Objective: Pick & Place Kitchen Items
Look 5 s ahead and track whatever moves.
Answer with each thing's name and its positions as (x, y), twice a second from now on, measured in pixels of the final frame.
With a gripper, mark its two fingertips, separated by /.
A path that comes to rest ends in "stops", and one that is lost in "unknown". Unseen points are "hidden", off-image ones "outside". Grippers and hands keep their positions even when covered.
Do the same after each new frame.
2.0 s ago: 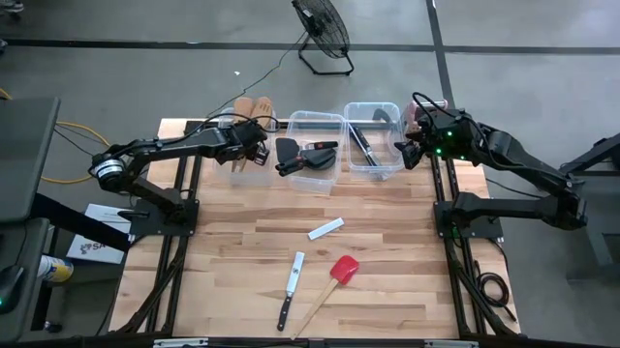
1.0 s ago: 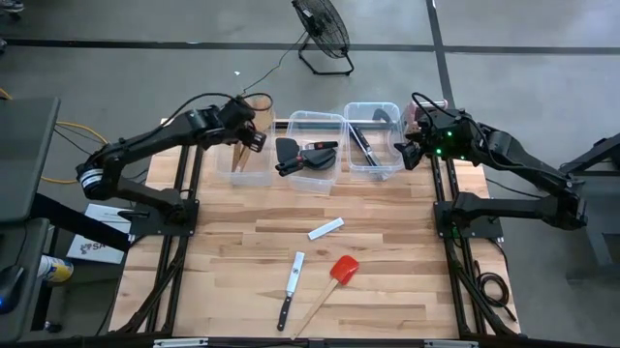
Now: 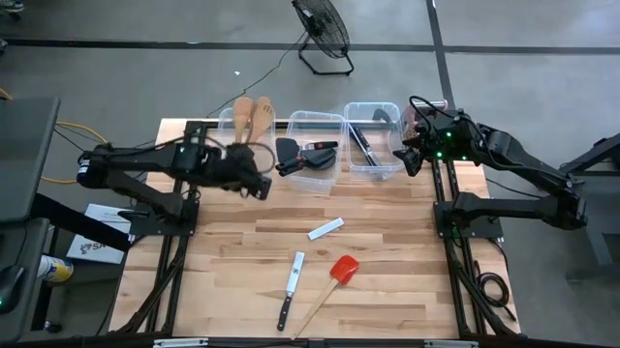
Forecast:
metal icing spatula with black handle: (291, 291) (291, 291) (291, 291) (291, 291) (291, 291) (291, 291) (291, 291) (291, 291) (289, 290) (275, 285) (264, 283)
robot's left gripper: (255, 176)/(265, 180) (265, 217)/(274, 221) (271, 255)/(281, 259) (281, 276)/(291, 279) (290, 286)/(298, 290) (300, 296)/(300, 296) (298, 300)/(298, 300) (290, 300)/(290, 300) (295, 302)/(295, 302) (280, 294)/(280, 294) (269, 288)/(269, 288)

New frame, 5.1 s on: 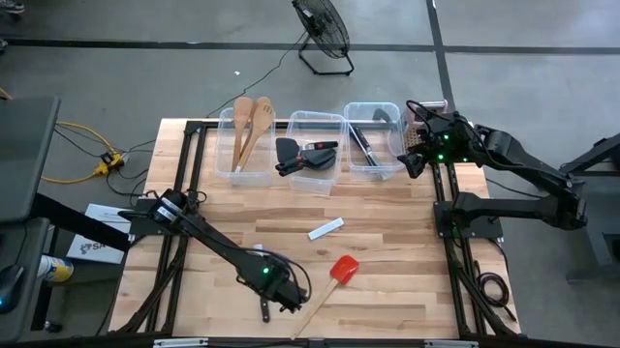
metal icing spatula with black handle: (263, 283) (263, 283) (263, 283) (265, 283) (269, 284) (272, 284) (300, 253) (337, 198) (351, 156) (351, 133) (348, 127)
robot's left gripper: (271, 291)/(271, 291) (265, 297)/(271, 298) (258, 291)/(269, 291) (257, 291)/(268, 291) (261, 292)/(265, 292) (266, 293)/(270, 294) (293, 261)/(296, 262) (339, 208)/(342, 210) (352, 163)/(354, 165) (351, 141)/(352, 143) (348, 135)/(349, 136)
robot's right gripper: (398, 158)/(407, 150) (398, 159)/(408, 151) (398, 159)/(408, 151) (399, 159)/(408, 151) (399, 159)/(408, 151) (399, 159)/(408, 151) (398, 159)/(408, 151) (396, 159)/(404, 151) (390, 163)/(396, 155) (378, 160)/(380, 151) (352, 157)/(356, 147)

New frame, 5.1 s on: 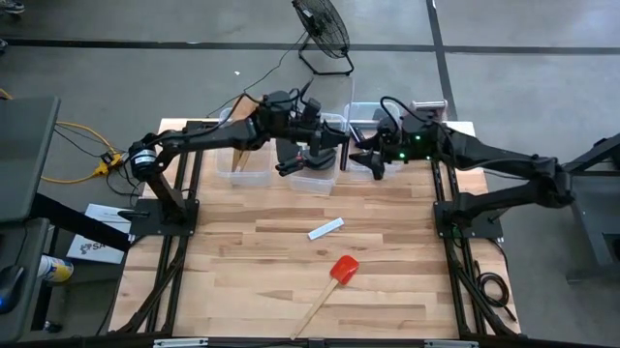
metal icing spatula with black handle: (348, 127) (348, 126) (347, 126) (347, 126) (351, 125) (367, 124) (378, 124) (381, 127) (377, 131) (373, 132) (368, 135)
robot's left gripper: (348, 135)/(348, 136) (348, 135)/(348, 137) (348, 136)/(348, 138) (347, 136)/(348, 139) (344, 130)/(345, 135) (335, 132)/(337, 136) (334, 133)/(336, 137) (334, 134)/(336, 138) (329, 141)/(332, 144) stops
robot's right gripper: (349, 157)/(354, 147) (335, 157)/(340, 147) (336, 151)/(338, 147) (336, 151)/(339, 148) (341, 149)/(343, 146) (358, 145)/(362, 143) (376, 143)/(380, 141) (386, 149)/(390, 146) (391, 155)/(395, 151) (388, 148)/(392, 145) (383, 150)/(387, 147)

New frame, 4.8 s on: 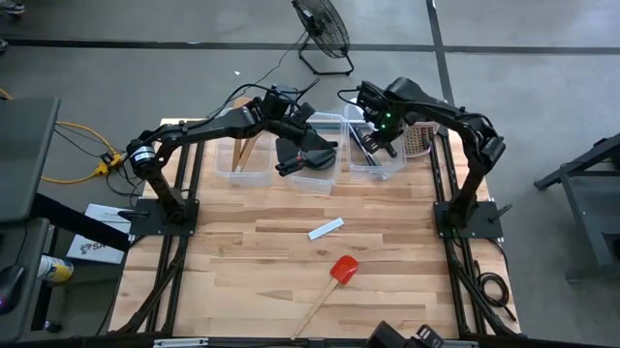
metal icing spatula with black handle: (369, 132) (365, 139) (364, 142) stops
robot's left gripper: (328, 144)/(331, 147) (328, 144)/(331, 147) (327, 145)/(330, 148) (326, 146)/(330, 149) (324, 149)/(327, 152) (318, 168)/(322, 173) (317, 214)/(324, 221) (305, 254)/(311, 263) (296, 280)/(302, 290) (296, 285)/(302, 295) (306, 296)/(312, 306)
robot's right gripper: (384, 147)/(388, 144) (382, 152)/(386, 149) (381, 155)/(385, 152) (379, 157)/(387, 151) (381, 148)/(390, 142) (384, 139)/(393, 134) (388, 155)/(396, 148) (391, 179)/(396, 169) (385, 200)/(391, 191) (369, 232)/(376, 223) (369, 241)/(377, 232)

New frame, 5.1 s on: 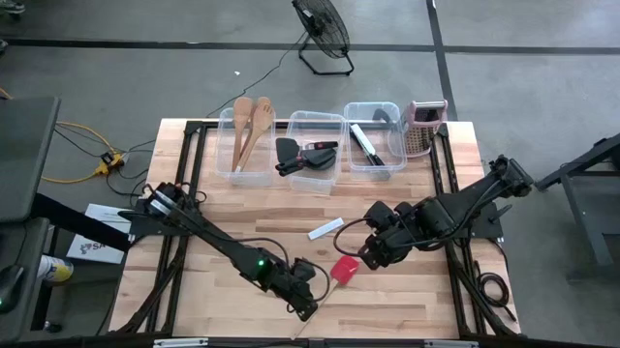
red spatula with wooden handle: (325, 294) (325, 294) (325, 294) (325, 294) (325, 294) (325, 294) (325, 294) (326, 294) (325, 293) (319, 285) (326, 267)
robot's left gripper: (307, 294)/(313, 303) (302, 287)/(308, 296) (297, 286)/(303, 296) (296, 288)/(302, 298) (296, 289)/(302, 299) (297, 290)/(303, 300) (298, 291)/(305, 300) (299, 290)/(306, 298) (299, 290)/(308, 298) (302, 291)/(310, 298) (303, 286)/(312, 293)
robot's right gripper: (369, 241)/(377, 232) (373, 257)/(379, 250) (355, 287)/(355, 287) (345, 298)/(345, 298) (335, 302)/(335, 302) (330, 308)/(330, 308) (330, 309)/(330, 309) (325, 304)/(325, 304) (328, 309)/(328, 309) (318, 284)/(318, 284) (315, 269)/(315, 269)

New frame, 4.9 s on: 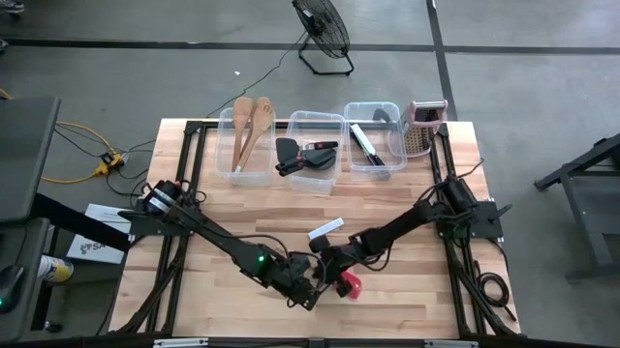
red spatula with wooden handle: (323, 268) (338, 263) (344, 262) (345, 262) (344, 262) (343, 262) (343, 262) (345, 262) (349, 263) (352, 254) (342, 223)
flat white plastic sleeve: (325, 229) (363, 203) (379, 191) stops
robot's left gripper: (303, 289)/(311, 296) (301, 272)/(309, 279) (303, 258)/(310, 267) (301, 259)/(308, 267) (295, 259)/(303, 268) (289, 243)/(295, 253) (291, 233)/(296, 244) (309, 241)/(311, 247) (305, 234)/(307, 240) (284, 215)/(286, 221) (277, 205)/(278, 211)
robot's right gripper: (314, 270)/(314, 270) (322, 265)/(322, 265) (337, 264)/(337, 264) (348, 278)/(341, 271) (341, 276)/(332, 267) (344, 274)/(335, 266) (346, 274)/(337, 267) (345, 267)/(342, 264) (347, 271)/(344, 267) (343, 264)/(340, 260) (324, 225)/(323, 220)

